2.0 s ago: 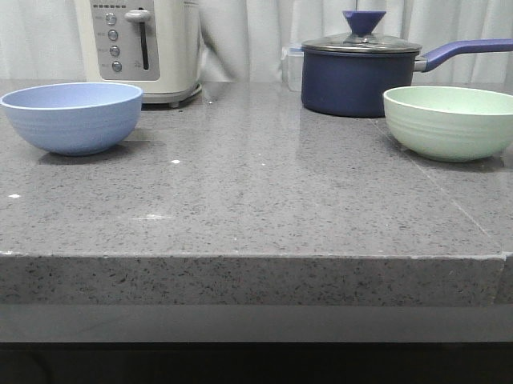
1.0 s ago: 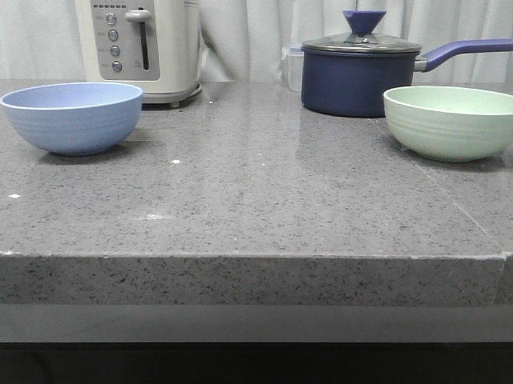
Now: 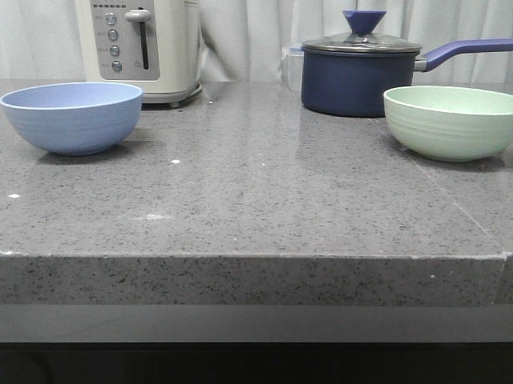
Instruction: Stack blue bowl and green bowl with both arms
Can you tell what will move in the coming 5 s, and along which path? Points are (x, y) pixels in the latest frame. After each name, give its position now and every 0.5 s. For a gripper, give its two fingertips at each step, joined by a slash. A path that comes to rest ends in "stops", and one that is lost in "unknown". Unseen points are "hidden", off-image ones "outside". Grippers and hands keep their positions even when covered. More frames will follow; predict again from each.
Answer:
green bowl: (452, 123) (452, 123) (452, 123) (452, 123) (452, 123) (452, 123) (462, 117) (355, 90) (292, 105) (279, 126) (277, 127)
robot's right gripper: outside outside outside outside outside (509, 96)/outside outside (419, 63)/(423, 65) (326, 95)/(330, 95) (326, 102)/(332, 103) (333, 28)/(355, 32)

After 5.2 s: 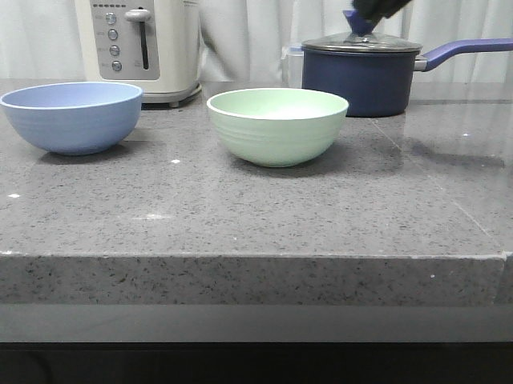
blue bowl: (71, 118) (71, 118) (71, 118) (71, 118) (71, 118) (71, 118) (71, 118) (71, 117) (70, 112) (69, 106) (159, 30)
robot's left gripper: outside outside outside outside outside outside outside outside outside/(6, 110) outside (95, 0)/outside
robot's right gripper: outside/(390, 1) (419, 85)/(419, 85) (372, 124)/(372, 124) (367, 122)/(367, 122) stops

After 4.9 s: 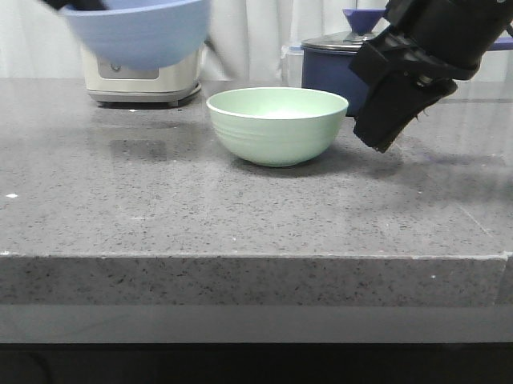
blue bowl: (136, 30) (270, 30) (279, 75) (275, 85) (274, 89) stops
robot's left gripper: (72, 17)/(75, 16) (199, 28)/(201, 28) (204, 65)/(206, 65) (198, 66)/(203, 66) (198, 66)/(225, 61) outside outside outside outside outside outside
robot's right gripper: (368, 125)/(368, 125) (368, 125)/(368, 125) (368, 125)/(368, 125) (368, 125)/(368, 125) (368, 125)/(368, 125) (368, 125)/(368, 125) (368, 125)/(368, 125) (368, 125)/(368, 125) (367, 125)/(367, 125) (404, 14)/(404, 14) outside

